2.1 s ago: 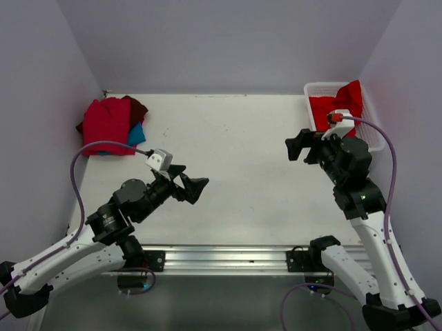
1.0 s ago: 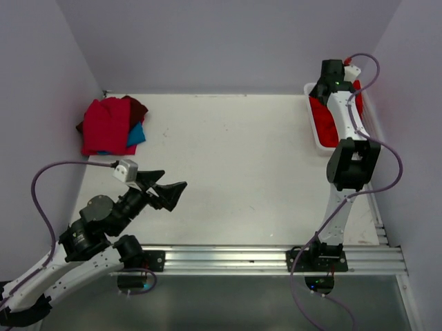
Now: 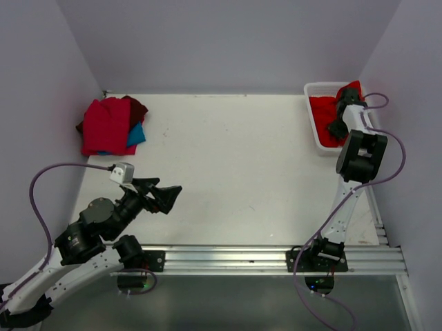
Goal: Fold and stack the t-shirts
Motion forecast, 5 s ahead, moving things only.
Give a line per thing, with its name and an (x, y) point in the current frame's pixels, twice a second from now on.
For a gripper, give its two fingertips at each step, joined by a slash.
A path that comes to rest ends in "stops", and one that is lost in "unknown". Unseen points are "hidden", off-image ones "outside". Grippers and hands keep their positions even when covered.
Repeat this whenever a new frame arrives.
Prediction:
red t-shirt: (336, 116) (320, 113) (282, 117) (233, 151) (211, 192) stops
robot's left gripper: (160, 178)/(181, 185) (162, 178)/(182, 186) (166, 179)/(186, 187) (167, 178)/(187, 187) (184, 177)/(206, 186) (207, 189)/(225, 205) (230, 192)/(242, 213) (237, 187)/(247, 206) (241, 183)/(244, 188) (243, 150)/(258, 167) (250, 192)/(255, 211)
robot's right gripper: (334, 139)/(335, 140) (323, 112)/(324, 112) (291, 97)/(292, 97) (242, 133)/(252, 121) (246, 131)/(266, 123) (279, 127)/(307, 127) (280, 132)/(307, 132) (290, 137)/(319, 137) (291, 139)/(319, 139) (291, 141)/(319, 141) (325, 141)/(355, 153)

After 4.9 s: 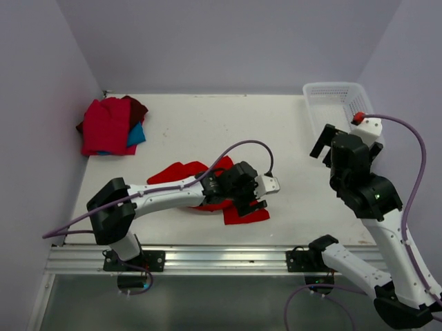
red t-shirt: (211, 190) (211, 190) (211, 190) (211, 190) (211, 190) (211, 189) (211, 189) (226, 177) (243, 154) (210, 156) (191, 175)
robot's left gripper: (249, 191)/(254, 210) (257, 203)/(259, 221) (265, 203)/(267, 220) (270, 203)/(272, 220) (269, 201)/(272, 217) (268, 205)/(269, 208) (263, 198)/(263, 198) (277, 132)/(277, 132) (246, 61)/(246, 61) (176, 38)/(176, 38) (182, 51)/(182, 51)
robot's right gripper: (322, 141)/(352, 152) (326, 142)/(356, 155) (325, 145)/(354, 157) (324, 146)/(353, 157) (325, 146)/(354, 158) (326, 146)/(356, 158) (326, 147)/(355, 159) (325, 148)/(355, 159) (323, 148)/(352, 159) (282, 154)/(307, 158) (247, 167)/(266, 167)

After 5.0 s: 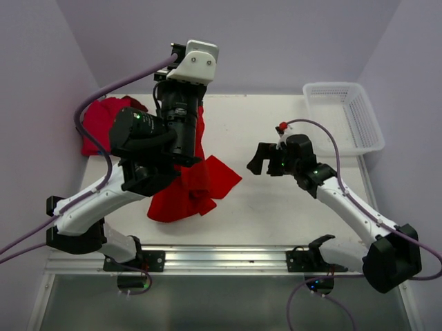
red t-shirt: (191, 176) (199, 167) (198, 179) (188, 181) (191, 184) (193, 185) (195, 176) (187, 184) (181, 185) stops
robot's left gripper: (182, 51)/(182, 51) (181, 52)/(181, 52) (184, 76)/(184, 76) (114, 113)/(114, 113) (111, 134)/(111, 134) (147, 140)/(147, 140) (172, 102)/(172, 102) (114, 141)/(114, 141) (110, 151)/(132, 143) (194, 155)/(210, 166) (230, 162)/(242, 177)
robot's right gripper: (248, 166)/(268, 165) (234, 181)/(248, 180) (229, 181)/(242, 179) (257, 152)/(279, 151) (265, 159)/(289, 159) (267, 161)/(291, 160) (268, 162)/(293, 162) (271, 161)/(296, 160) (271, 160)/(296, 159) (274, 159)/(300, 158) (279, 158)/(305, 158)

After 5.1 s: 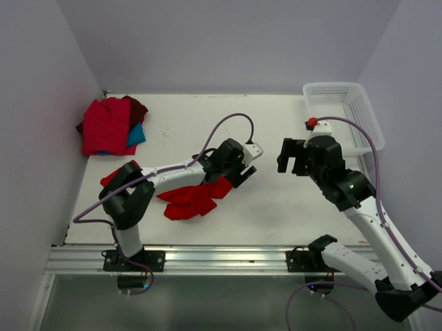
red t-shirt: (181, 185) (181, 185) (181, 185) (181, 185) (181, 185) (181, 185) (181, 185) (181, 184) (217, 162) (211, 161) (210, 184)
robot's left gripper: (232, 164)/(243, 179) (232, 169)/(242, 182) (236, 171)/(245, 182) (241, 174)/(245, 179) (237, 171)/(246, 181) (235, 175)/(245, 185) (239, 180)/(239, 180) (238, 164)/(238, 164) (233, 79)/(233, 79) (199, 75)/(199, 75) (243, 111)/(243, 111)
robot's right gripper: (279, 158)/(305, 158) (281, 159)/(308, 159) (281, 159)/(308, 159) (282, 159)/(308, 159) (282, 159)/(309, 159) (282, 159)/(309, 159) (282, 159)/(309, 159) (282, 160)/(309, 160) (283, 164)/(309, 165) (270, 168)/(294, 170) (253, 168)/(275, 169)

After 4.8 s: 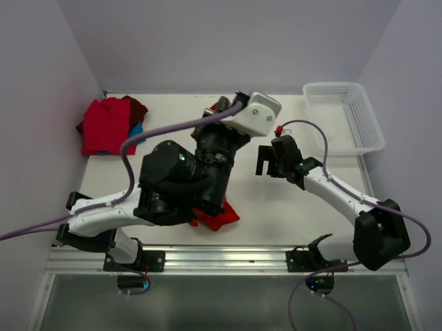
red t-shirt: (211, 179) (207, 194) (209, 197) (211, 200) (213, 202) (229, 191) (251, 188) (264, 183) (263, 172) (249, 172) (219, 168)
robot's left gripper: (225, 96)/(225, 96) (260, 130)/(260, 130) (259, 134)/(259, 134) (245, 132)/(245, 132) (235, 136)/(235, 136) (230, 138)/(230, 138) (211, 143)/(211, 143) (180, 121)/(180, 121) (198, 98)/(198, 98) (159, 99)/(159, 99) (148, 94)/(148, 94)
robot's right gripper: (258, 169)/(280, 170) (225, 166)/(241, 166) (198, 186)/(208, 182) (191, 210)/(200, 206) (199, 205)/(199, 205) (229, 171)/(229, 171) (291, 152)/(291, 152) (306, 156)/(306, 156) (309, 157)/(309, 157) (300, 156)/(309, 157) (283, 156)/(306, 157)

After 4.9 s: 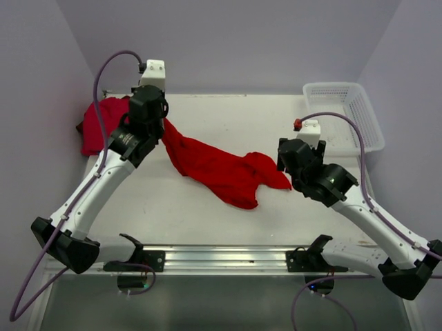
red t-shirt: (220, 168) (216, 168) (214, 168) (214, 168) (215, 168) (215, 168) (217, 168) (225, 168) stops
robot's left gripper: (149, 94)/(149, 94) (146, 95)/(146, 95) (143, 94)/(143, 94) (145, 95)/(145, 95) (148, 98)/(148, 98) (150, 101)/(150, 101) stops
robot's right gripper: (285, 156)/(308, 157) (270, 165)/(291, 165) (249, 176)/(261, 175) (244, 175)/(255, 174) (247, 173)/(257, 172) (249, 169)/(252, 168) (256, 162)/(256, 162) (266, 150)/(269, 150) (268, 151)/(271, 150) (262, 173)/(269, 171) (266, 170)/(272, 169)

